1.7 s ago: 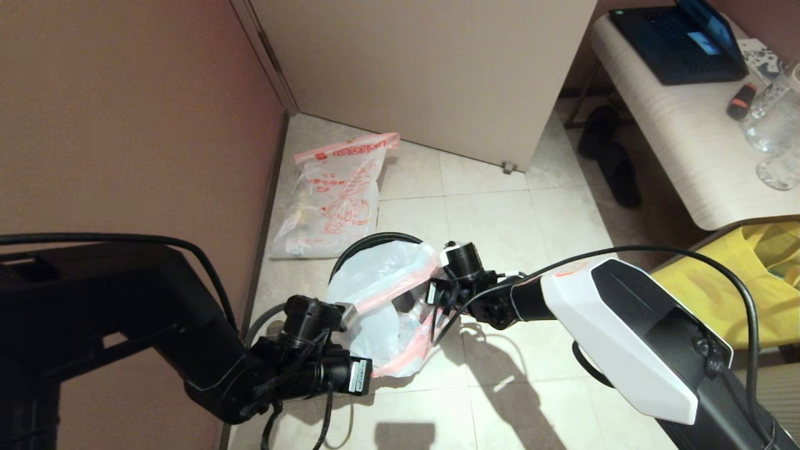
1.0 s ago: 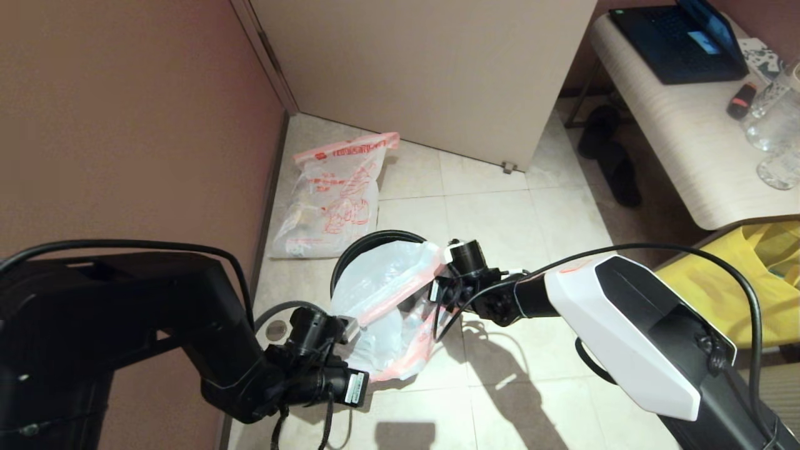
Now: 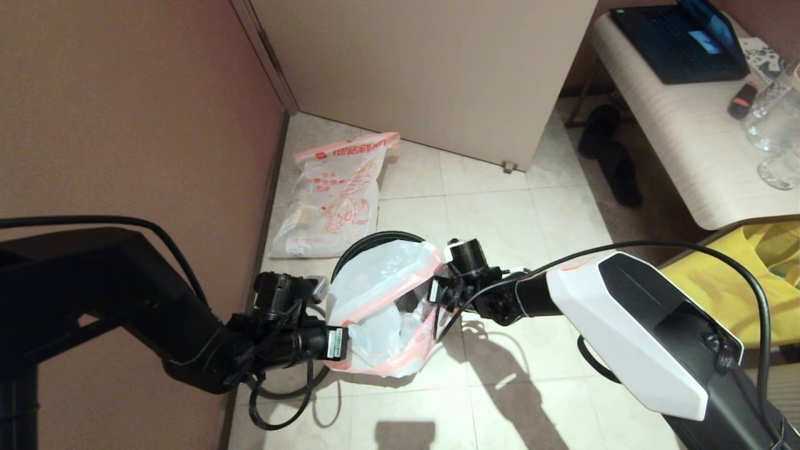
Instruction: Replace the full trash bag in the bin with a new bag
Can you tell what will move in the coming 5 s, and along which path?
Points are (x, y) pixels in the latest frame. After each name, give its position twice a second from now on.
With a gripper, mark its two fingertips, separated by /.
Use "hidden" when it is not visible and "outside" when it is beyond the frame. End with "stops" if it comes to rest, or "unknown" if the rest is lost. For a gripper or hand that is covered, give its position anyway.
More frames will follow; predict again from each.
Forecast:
white trash bag with pink edge: (385, 309) (384, 308) (383, 308) (382, 312) (382, 316) (382, 322) (381, 333) (380, 341) (381, 335) (382, 328) (386, 325)
black round trash bin: (389, 292) (389, 294) (389, 295) (388, 299) (386, 304) (385, 310) (383, 322) (381, 331) (382, 325) (382, 317) (385, 314)
robot's left gripper: (343, 337)/(344, 337) (332, 330)/(333, 330) (318, 326)/(319, 326) (322, 315)/(323, 315) (328, 301)/(329, 301) (319, 292)/(320, 292) (317, 288)/(318, 287) (314, 294)/(315, 294) (310, 319)/(311, 319) (303, 322)/(303, 322) (320, 311)/(321, 311)
robot's right gripper: (437, 288)/(442, 288) (433, 289)/(439, 290) (434, 287)/(439, 288) (432, 289)/(438, 290) (428, 302)/(434, 303) (433, 314)/(438, 313) (437, 325)/(442, 323) (436, 319)/(442, 317) (436, 313)/(441, 312) (434, 309)/(439, 309) (434, 306)/(439, 306)

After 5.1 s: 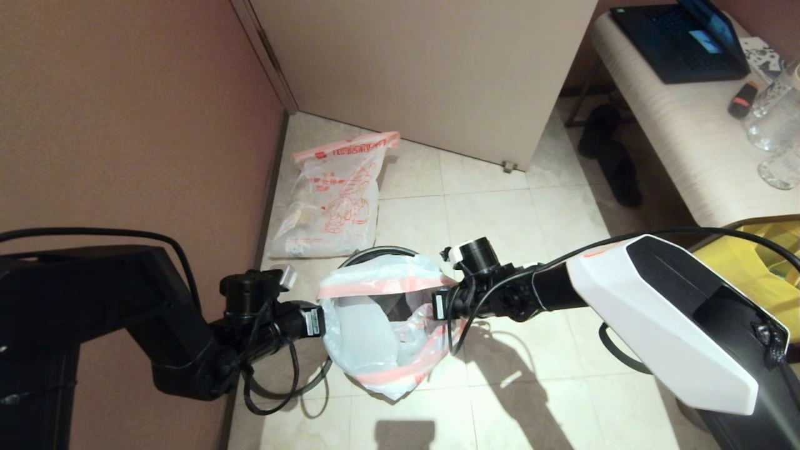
white trash bag with pink edge: (386, 325) (382, 330) (378, 334) (375, 342) (381, 351) (385, 348) (383, 349) (381, 351) (378, 354) (377, 365) (376, 372)
black round trash bin: (385, 314) (382, 318) (379, 322) (378, 330) (380, 340) (384, 336) (382, 338) (380, 340) (378, 343) (377, 358) (376, 367)
robot's left gripper: (320, 310)/(321, 310) (315, 308)/(316, 308) (312, 299)/(313, 299) (311, 297)/(312, 297) (314, 303)/(315, 303) (321, 308)/(322, 308) (337, 325)/(338, 325) (342, 328)/(342, 328) (340, 306)/(341, 306) (336, 301)/(337, 301) (332, 301)/(333, 301)
robot's right gripper: (434, 306)/(439, 306) (434, 306)/(439, 306) (431, 315)/(436, 314) (430, 319)/(436, 318) (431, 329)/(436, 328) (434, 322)/(440, 321) (434, 322)/(439, 321) (431, 323)/(436, 322) (425, 331)/(430, 330) (424, 341)/(430, 339) (426, 348)/(431, 346)

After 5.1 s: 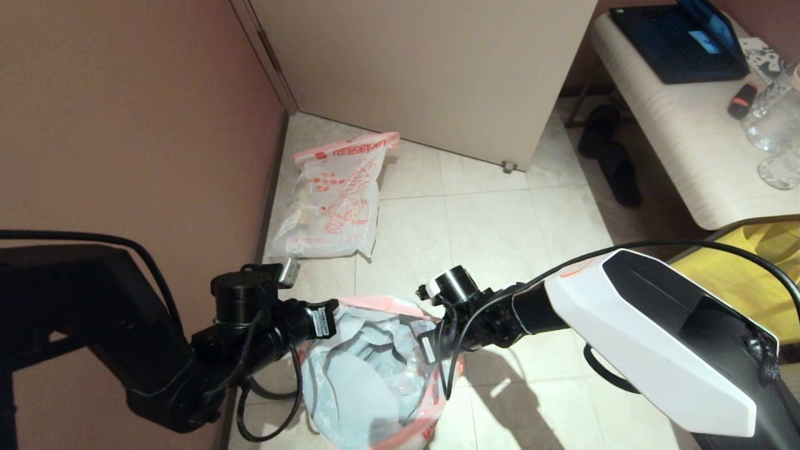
white trash bag with pink edge: (376, 374) (375, 374) (374, 376) (379, 380) (383, 369) (388, 353) (393, 340) (395, 333) (398, 327) stops
black round trash bin: (376, 369) (375, 369) (374, 371) (379, 378) (383, 367) (388, 352) (393, 340) (395, 333) (398, 327) stops
robot's right gripper: (426, 347)/(431, 345) (426, 345)/(431, 343) (425, 346)/(430, 344) (422, 355)/(427, 353) (423, 344)/(429, 341) (429, 311)/(434, 309) (441, 302)/(446, 300) (433, 298)/(456, 287) (442, 302)/(466, 293) (454, 311)/(455, 311) (437, 360)/(453, 354)

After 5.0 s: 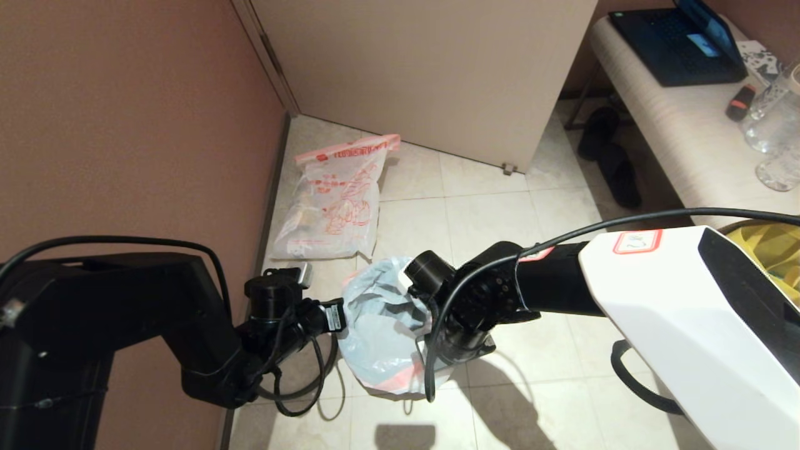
white trash bag with pink edge: (399, 326) (398, 324) (397, 322) (396, 320) (396, 320) (397, 320) (397, 322) (395, 321) (394, 313) (397, 303) (396, 299)
black round trash bin: (399, 326) (398, 324) (397, 322) (396, 320) (396, 320) (397, 320) (397, 322) (395, 321) (394, 313) (397, 304) (396, 300)
robot's right gripper: (437, 360)/(453, 354) (417, 366)/(456, 352) (413, 352)/(460, 339) (417, 334)/(467, 323) (429, 335)/(473, 325) (454, 331)/(456, 331) (455, 342)/(456, 342) (455, 364)/(456, 364) (445, 344)/(446, 344) (459, 326)/(459, 326) (481, 296)/(482, 296)

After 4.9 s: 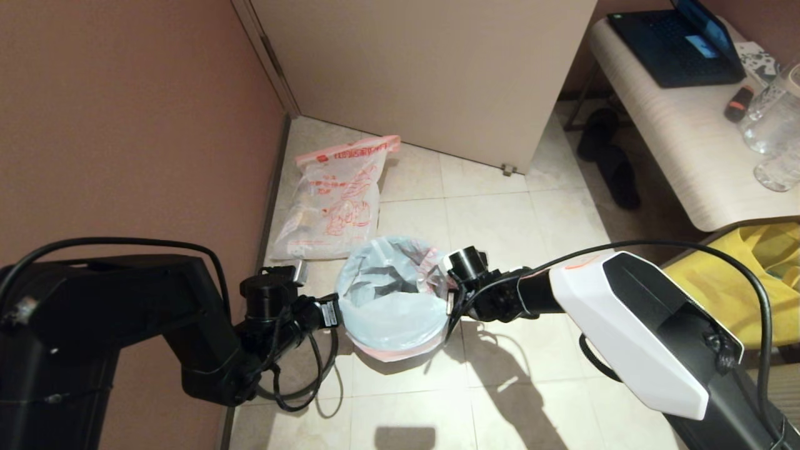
robot's left gripper: (331, 307)/(332, 306) (331, 310)/(332, 309) (331, 313)/(332, 313) (329, 317)/(330, 317) (327, 314)/(329, 314) (310, 301)/(338, 301) (313, 293)/(330, 293) (319, 289)/(320, 289) stops
robot's right gripper: (477, 300)/(478, 300) (487, 294)/(488, 294) (465, 320)/(466, 319) (450, 322)/(467, 322) (448, 313)/(489, 315) (439, 302)/(488, 305) (439, 292)/(472, 291) (421, 279)/(422, 279) (432, 272)/(443, 269) (437, 282)/(472, 274) (435, 289)/(459, 285)

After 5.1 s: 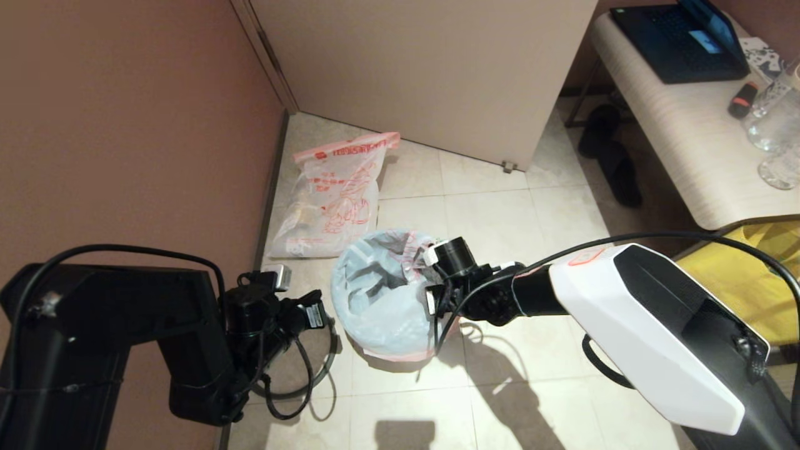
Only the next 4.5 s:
white trash bag with pink edge: (395, 296) (407, 322) (454, 329) (468, 324) stops
black round trash bin: (394, 297) (405, 322) (452, 330) (466, 326) stops
robot's right gripper: (439, 292)/(454, 289) (458, 299)/(464, 298) (511, 306)/(516, 305) (517, 301)/(549, 298) (516, 288)/(542, 284) (480, 291)/(481, 291) (455, 320)/(456, 320) (458, 332)/(458, 332) stops

